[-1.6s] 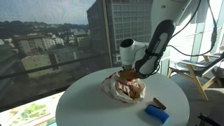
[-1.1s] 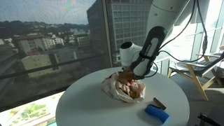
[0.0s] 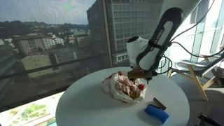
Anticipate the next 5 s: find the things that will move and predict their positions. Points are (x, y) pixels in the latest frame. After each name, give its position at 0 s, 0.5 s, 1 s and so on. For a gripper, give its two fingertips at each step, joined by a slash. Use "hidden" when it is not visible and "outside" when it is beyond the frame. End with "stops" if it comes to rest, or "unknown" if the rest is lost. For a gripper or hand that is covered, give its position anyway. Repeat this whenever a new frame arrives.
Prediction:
blue tool with brown handle: (157, 111) (157, 111) (157, 111) (158, 112) (158, 112) (158, 114) (158, 115) (157, 112) (150, 100) (141, 91) (138, 92)
gripper: (147, 83)/(135, 84) (154, 93)/(141, 96) (157, 103)/(143, 107) (159, 108)/(146, 112) (159, 109)/(145, 112) (157, 111)/(143, 116) (155, 114)/(145, 120) (152, 114)/(148, 116) (144, 96)/(142, 97) (133, 80)/(132, 80) (131, 84)/(129, 85)

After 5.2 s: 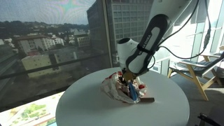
gripper: (132, 83)/(127, 85) (134, 78)/(124, 82) (140, 78)/(129, 81) (149, 78)/(137, 83) (153, 86)/(144, 94) (154, 91)/(147, 99) (152, 92)/(147, 100) (149, 94)/(143, 101) (149, 95)/(143, 103) (147, 98)/(144, 103) (149, 99)/(147, 101)

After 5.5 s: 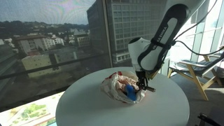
blue tool with brown handle: (137, 91) (134, 89) (133, 90) (132, 90) (132, 92) stops
gripper: (147, 88)/(145, 90) (139, 78)/(137, 81) (133, 83)/(131, 85) (129, 82)/(128, 84) (133, 79)/(131, 86) (141, 77)/(136, 85) (143, 78)/(137, 86) (133, 92)/(129, 100) (128, 103)/(125, 111) (130, 108)/(128, 116) (130, 102)/(129, 111)

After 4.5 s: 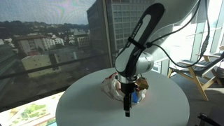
small red toy fruit: hidden hidden (142, 88) hidden hidden hidden hidden hidden hidden hidden (141, 96)
blue tool with brown handle: (132, 92) (134, 92) (136, 90) (136, 90) (136, 90) (137, 90) hidden hidden hidden hidden (134, 93)
gripper: (130, 107)/(128, 116) (131, 101)/(129, 111) (132, 97)/(130, 107) (131, 97)/(129, 106) (132, 99)/(129, 107) (131, 103)/(130, 105) (126, 104)/(126, 105) (123, 94)/(123, 94) (121, 84)/(121, 84) (124, 89)/(124, 90) (122, 97)/(122, 98)

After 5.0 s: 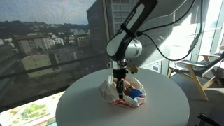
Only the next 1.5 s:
gripper: (122, 97)/(122, 98) (122, 86)/(121, 91) (128, 74)/(125, 80) (133, 74)/(128, 80)

